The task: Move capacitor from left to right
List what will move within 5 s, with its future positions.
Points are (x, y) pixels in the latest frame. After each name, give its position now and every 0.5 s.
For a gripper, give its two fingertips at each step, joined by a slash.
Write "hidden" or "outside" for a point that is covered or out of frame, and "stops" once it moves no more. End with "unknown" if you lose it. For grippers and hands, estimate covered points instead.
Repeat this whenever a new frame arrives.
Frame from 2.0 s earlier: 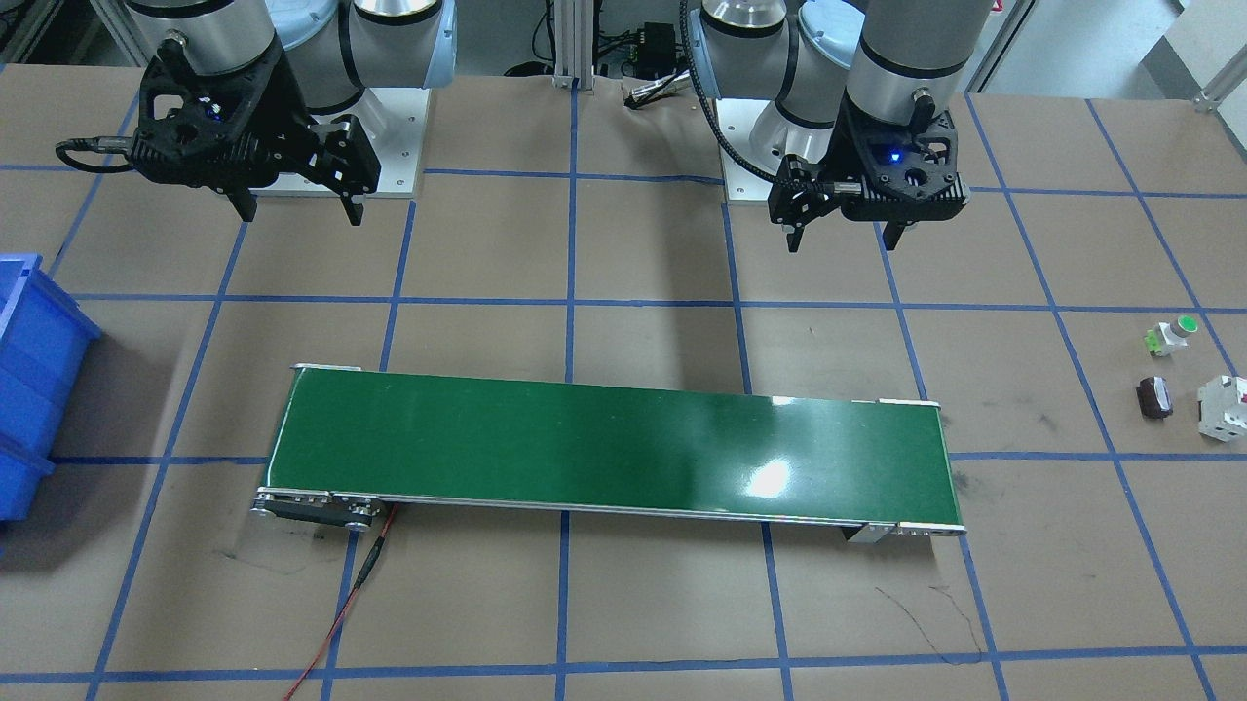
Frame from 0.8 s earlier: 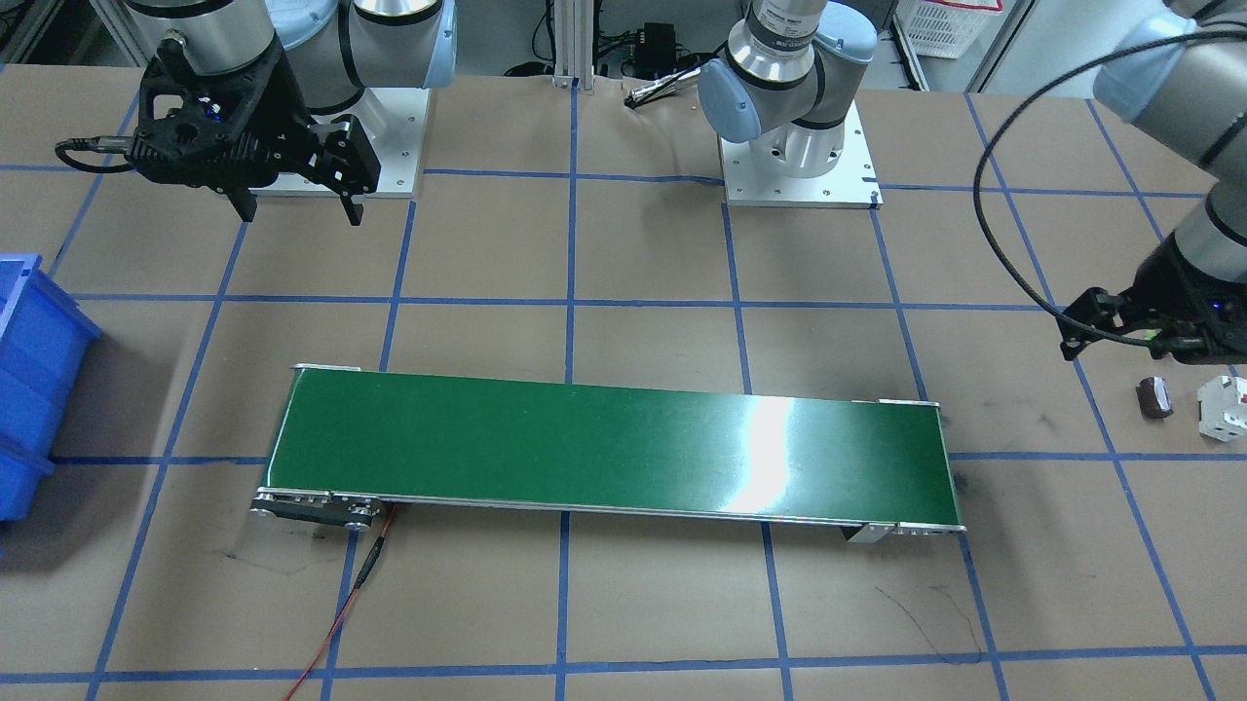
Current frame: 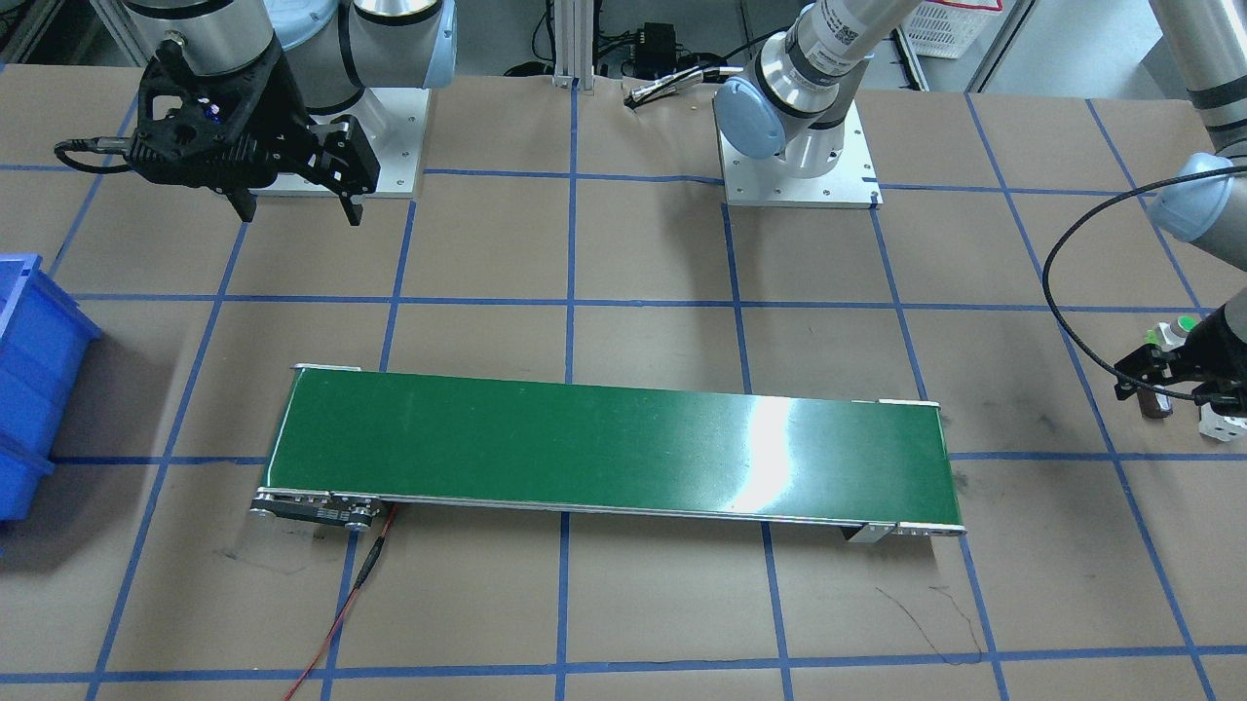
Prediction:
small dark capacitor: (1153, 397) (1153, 397) (1153, 397) (1154, 393) (1156, 386) (1157, 378) (1089, 401) (1019, 428) (943, 467) (920, 471) (875, 470)
robot's left gripper: (1192, 400)/(1120, 396) (1181, 392)/(1116, 386) (1174, 403)/(1110, 393) (1170, 408)/(1112, 393) (1153, 406)/(1129, 399) (1165, 394)/(1139, 388) (1114, 409)/(1085, 405) (1033, 436)/(1004, 435) (956, 476)/(930, 477) (933, 486)/(905, 487) (962, 421)/(889, 432)
robot's right gripper: (355, 222)/(257, 219) (352, 225)/(254, 220) (344, 227)/(245, 221) (340, 223)/(240, 214) (327, 205)/(233, 183) (358, 239)/(273, 204) (349, 263)/(259, 237) (368, 257)/(277, 242) (364, 237)/(272, 223) (364, 203)/(270, 189) (362, 223)/(266, 211)

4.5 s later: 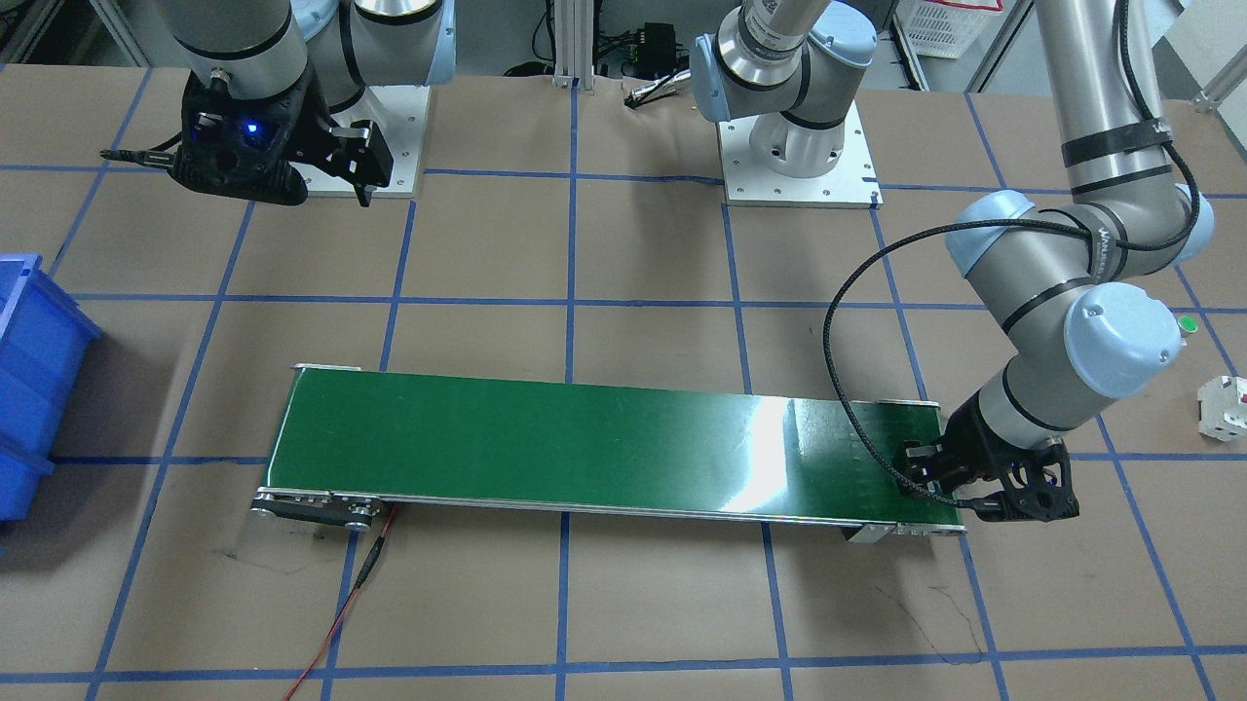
small dark capacitor: (920, 471) (875, 470) (831, 468) (790, 467) (752, 465) (720, 464) (688, 462) (655, 460) (620, 458) (586, 456) (549, 453)
robot's left gripper: (933, 486)/(905, 487) (962, 421)/(889, 432) (993, 318)/(913, 334) (1010, 286)/(927, 304) (1040, 255)/(952, 278) (1042, 252)/(955, 274) (1051, 248)/(962, 272) (1064, 246)/(975, 272) (1064, 246)/(975, 272) (1056, 248)/(968, 273) (1020, 227)/(933, 246)
robot's right gripper: (364, 203)/(270, 189) (362, 223)/(266, 211) (376, 224)/(281, 215) (388, 255)/(296, 247) (395, 340)/(305, 334) (389, 378)/(301, 377) (378, 377)/(290, 376) (380, 383)/(292, 382) (393, 407)/(307, 407) stops

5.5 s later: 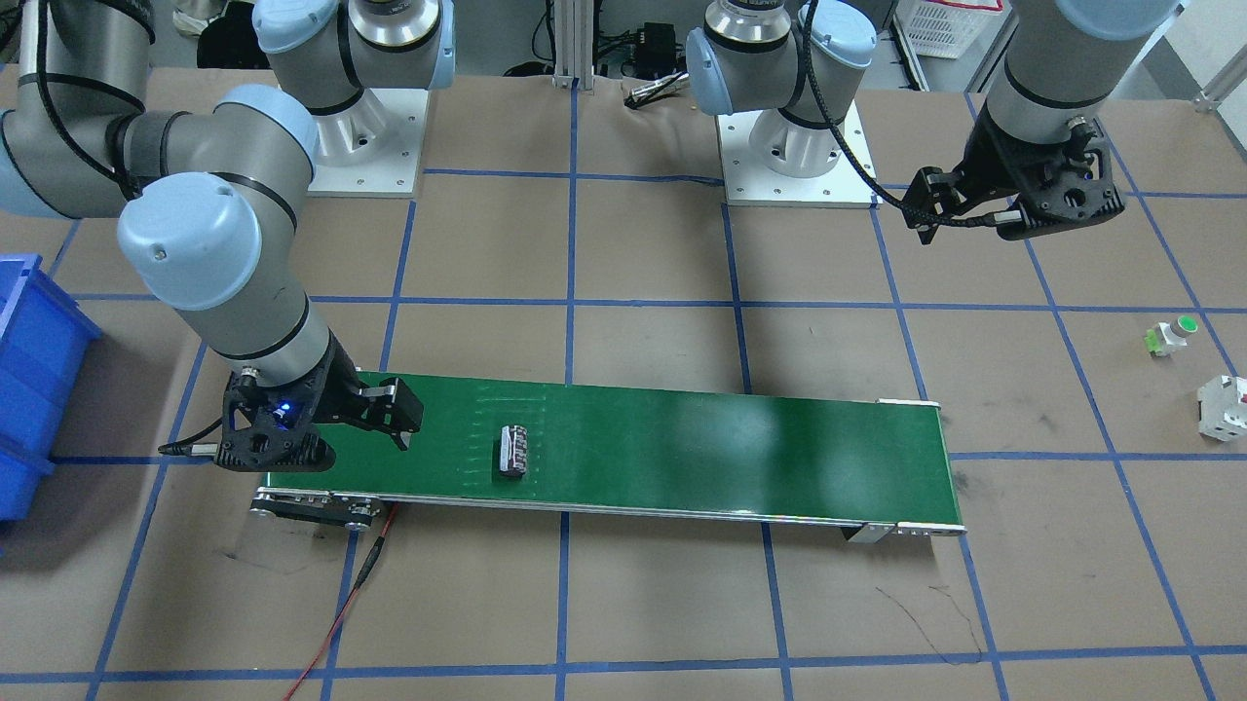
small dark capacitor: (512, 450) (476, 449) (442, 447) (409, 446) (370, 448) (241, 456) (144, 461) hidden hidden hidden hidden
robot's left gripper: (1011, 220)/(925, 238) (1000, 215)/(915, 232) (998, 214)/(913, 230) (978, 220)/(894, 232) (961, 221)/(876, 230) (948, 224)/(862, 230) (949, 224)/(863, 230) (959, 221)/(872, 230) (945, 222)/(857, 229) (924, 229)/(837, 232) (926, 225)/(839, 228)
robot's right gripper: (403, 441)/(320, 441) (424, 440)/(344, 441) (439, 427)/(363, 426) (426, 430)/(349, 428) (403, 443)/(335, 440) (334, 442)/(305, 438) (106, 451)/(73, 446) outside outside outside outside

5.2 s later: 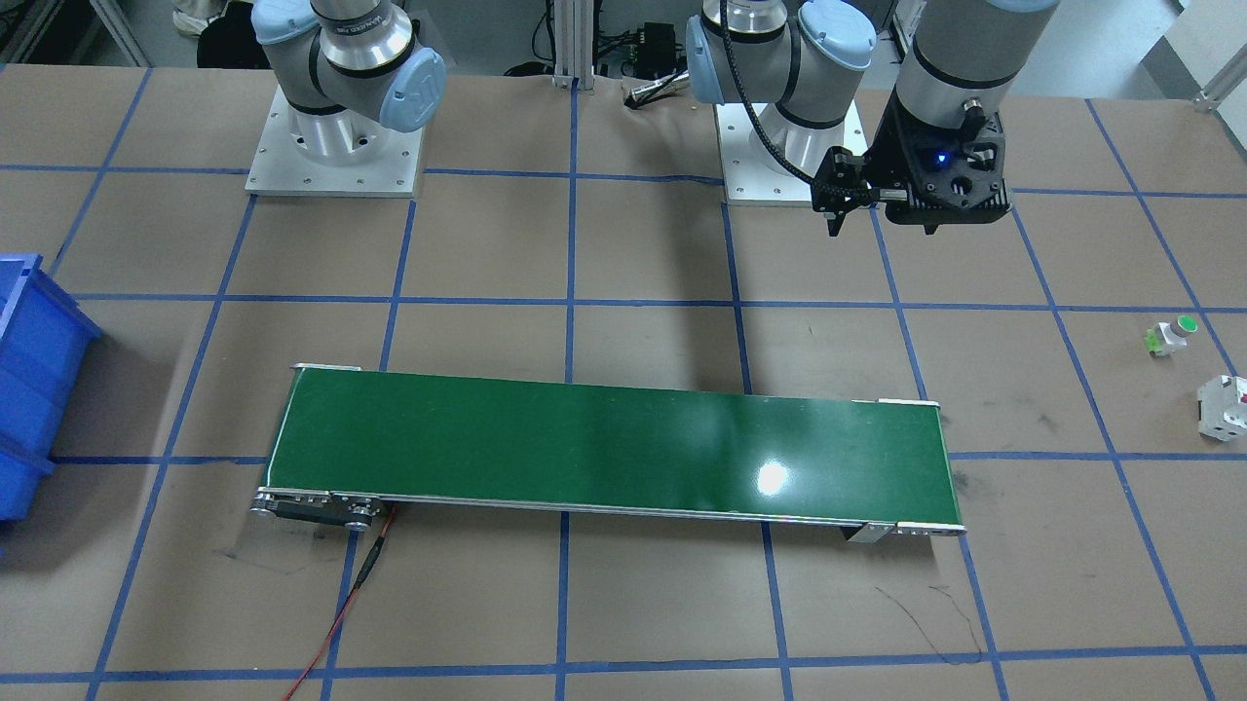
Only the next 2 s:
robot's left gripper: (922, 229)/(835, 231) (878, 249)/(790, 242) stops
robot's right gripper: outside (157, 347)/(50, 348) (285, 328)/(184, 325) (303, 325)/(202, 323) (305, 310)/(204, 309)

